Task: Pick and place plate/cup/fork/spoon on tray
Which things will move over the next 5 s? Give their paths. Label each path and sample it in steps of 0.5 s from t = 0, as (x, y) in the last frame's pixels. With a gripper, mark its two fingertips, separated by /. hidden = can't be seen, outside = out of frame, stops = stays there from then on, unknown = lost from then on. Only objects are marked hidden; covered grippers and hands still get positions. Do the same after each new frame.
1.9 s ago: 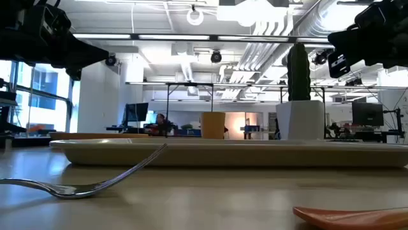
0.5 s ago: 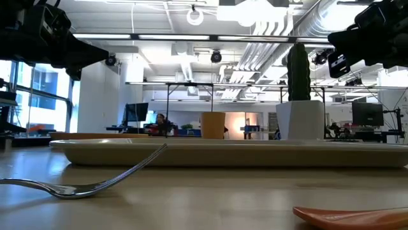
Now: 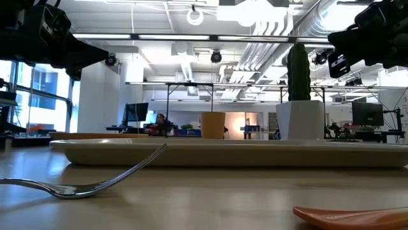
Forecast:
orange-brown plate: (98, 139) (98, 139) (98, 139) (98, 139) (98, 139) (98, 139) (97, 135) (96, 131) (92, 133) stops
robot's left gripper: (109, 55)/(109, 55) (111, 55)/(111, 55) (111, 71)/(111, 71) (116, 85)/(119, 83) (108, 108)/(117, 106) (97, 126)/(105, 128) (101, 129)/(107, 132) (98, 132)/(103, 134) (100, 130)/(105, 131) (104, 134)/(109, 133) (112, 133)/(117, 132)
robot's right gripper: (329, 38)/(329, 38) (307, 80)/(307, 80) (305, 63)/(305, 63) (306, 60)/(306, 60) (285, 61)/(288, 68) (273, 74)/(279, 83) (276, 80)/(283, 89) (276, 80)/(283, 89) (276, 80)/(283, 89) (277, 81)/(284, 90) (263, 82)/(270, 92)

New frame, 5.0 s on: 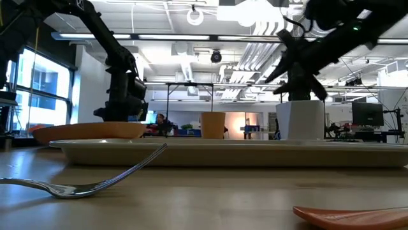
orange-brown plate: (90, 133) (102, 127) (101, 131) (104, 128) (117, 116) (155, 91) (193, 110) (231, 129) (253, 140) stops
orange-brown cup: (213, 127) (213, 127) (213, 127) (213, 127) (213, 127) (213, 127) (213, 127) (213, 127) (213, 127) (214, 125) (223, 110)
cream rectangular tray: (237, 153) (250, 154) stops
robot's left gripper: (112, 133)/(117, 132) (132, 109)/(137, 106) (131, 87)/(136, 84) (132, 87)/(137, 85) (135, 87)/(141, 85) (142, 85)/(148, 83) (183, 72)/(189, 69) (193, 83)/(199, 79) (169, 77)/(174, 75) (160, 82)/(165, 80) (157, 84)/(162, 83)
robot's right gripper: (263, 82)/(270, 92) (181, 92)/(190, 100) (153, 110)/(163, 117) (158, 124)/(166, 129) (165, 131)/(166, 132) (210, 95)/(210, 95) (277, 134)/(277, 134) (251, 98)/(261, 102) (220, 101)/(228, 103) (219, 119)/(226, 120) (231, 99)/(231, 99)

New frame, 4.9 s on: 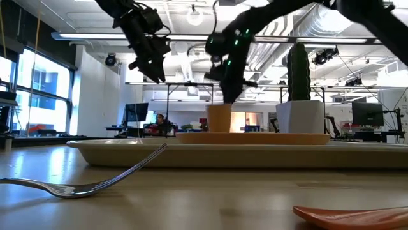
orange-brown cup: (219, 119) (238, 74) (279, 91) (302, 121) (306, 126) stops
spoon with wooden handle: (373, 218) (373, 218) (373, 218) (373, 218) (373, 218) (373, 218) (373, 218) (373, 218) (373, 218) (363, 206) (340, 177)
robot's left gripper: (159, 83)/(163, 81) (153, 84)/(158, 82) (170, 69)/(175, 66) (179, 73)/(185, 69) (177, 57)/(185, 52) (189, 16)/(195, 5) outside outside (150, 34)/(145, 15) (156, 41)/(152, 23) (160, 41)/(156, 25)
robot's right gripper: (226, 109)/(226, 109) (246, 64)/(246, 64) (284, 79)/(284, 79) (306, 108)/(306, 108) (302, 108)/(310, 109) (293, 61)/(305, 70) (328, 54)/(341, 72) outside outside outside outside

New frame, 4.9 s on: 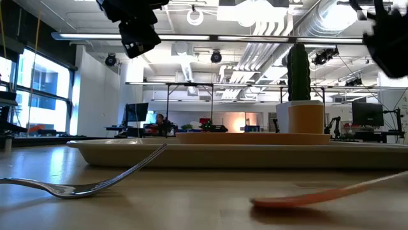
spoon with wooden handle: (351, 190) (295, 121) (240, 52) (208, 20) (197, 20) (193, 30) (184, 56) (162, 92) (149, 120) (146, 138) (147, 142)
robot's left gripper: (157, 41)/(153, 25) (188, 16)/outside (190, 11)/outside (218, 22)/(219, 2) (218, 36)/(220, 16) (218, 32)/(219, 19) (204, 61)/(205, 61) (165, 106)/(165, 106) (156, 127)/(156, 127) (149, 144)/(151, 143) (146, 137)/(154, 130)
robot's right gripper: outside (343, 23)/(343, 23) (267, 18)/(267, 18) (244, 20)/(244, 20) (237, 15)/(237, 15) (229, 16)/(229, 16) (226, 34)/(228, 38) (228, 41)/(235, 49) (227, 45)/(233, 52) (232, 48)/(238, 56) (228, 56)/(237, 69)

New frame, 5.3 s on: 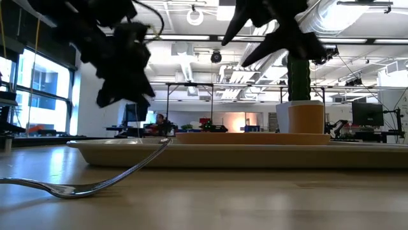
fork with wooden handle: (64, 186) (64, 186) (64, 186) (64, 186) (76, 145) (97, 90) (106, 75) (142, 55) (178, 47) (190, 50) (191, 67)
robot's left gripper: (149, 105)/(153, 98) (135, 74)/(129, 66) (122, 77)/(116, 67) (120, 61)/(113, 50) (132, 23)/(125, 11) (133, 26)/(129, 14) (135, 37)/(130, 22) (148, 33)/(144, 20) (176, 17)/(175, 14) (206, 45)/(207, 35) (207, 58)/(207, 57)
robot's right gripper: (223, 45)/(240, 65) (193, 74)/(231, 109) (134, 121)/(177, 154) (145, 146)/(172, 164) (157, 146)/(159, 147) (204, 55)/(204, 55) (211, 43)/(211, 43) (209, 30)/(209, 30) (227, 35)/(227, 35) (224, 36)/(224, 36) (217, 41)/(217, 42)

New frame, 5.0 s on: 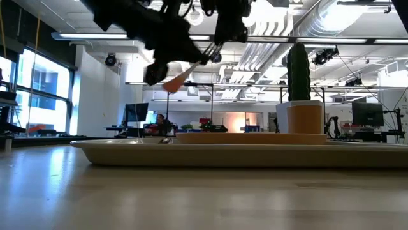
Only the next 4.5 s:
fork with wooden handle: (191, 69) (157, 124) (155, 142) stops
robot's left gripper: (204, 62)/(205, 62) (170, 121)/(170, 121) (172, 140)/(174, 138) (169, 121)/(173, 116) outside outside (130, 41)/(130, 41) (123, 55)/(123, 55) (122, 49)/(122, 49) (122, 54)/(122, 54)
robot's right gripper: (216, 43)/(217, 45) (209, 46)/(215, 51) (220, 44)/(227, 49) (232, 57)/(240, 61) outside outside outside (325, 25)/(325, 25) (331, 8)/(331, 8) (334, 11)/(334, 11)

